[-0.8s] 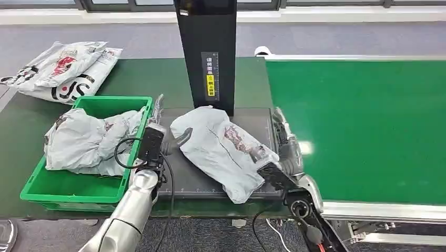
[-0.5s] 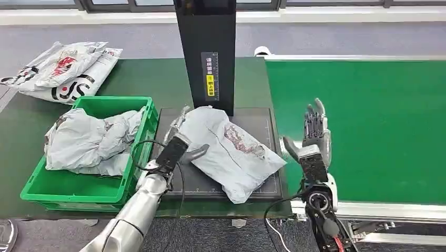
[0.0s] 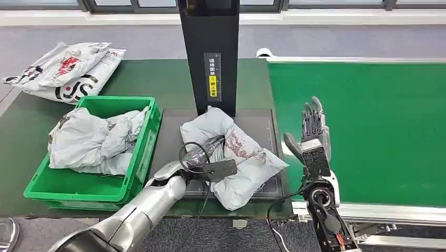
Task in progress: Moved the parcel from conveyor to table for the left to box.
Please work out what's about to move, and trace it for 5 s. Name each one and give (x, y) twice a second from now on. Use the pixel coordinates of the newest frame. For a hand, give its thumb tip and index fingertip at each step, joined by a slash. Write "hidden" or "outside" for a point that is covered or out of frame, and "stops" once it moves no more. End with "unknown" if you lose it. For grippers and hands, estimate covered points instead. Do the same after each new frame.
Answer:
grey plastic parcel with reddish print: (232, 157) (233, 158) (222, 150) (203, 107) (154, 87) (101, 115) (96, 120) stops
left robot hand: (226, 164)/(224, 138) (224, 161)/(225, 141) (209, 152)/(206, 135) (194, 106)/(189, 85) (156, 89)/(146, 67) (111, 113)/(87, 95) (110, 120)/(78, 97) (108, 113)/(75, 80) (110, 111)/(73, 79) (152, 111)/(121, 78) (191, 110)/(163, 78)
right robot hand: (286, 134)/(314, 97) (285, 133)/(312, 96) (289, 138)/(317, 103) (288, 139)/(317, 101) (289, 140)/(319, 103) (287, 139)/(317, 102) (289, 139)/(320, 104) (295, 141)/(326, 107) (295, 142)/(326, 108) (287, 126)/(308, 97) (276, 112)/(297, 86)

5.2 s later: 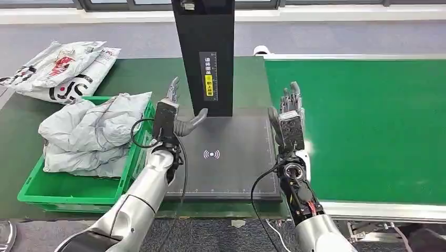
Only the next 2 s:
left robot hand: (206, 110)/(177, 78) (212, 127)/(183, 97) (218, 144)/(190, 115) (224, 154)/(198, 123) (231, 162)/(206, 129)
right robot hand: (271, 108)/(294, 82) (261, 127)/(290, 100) (251, 145)/(286, 117) (250, 152)/(286, 124) (251, 157)/(286, 129)

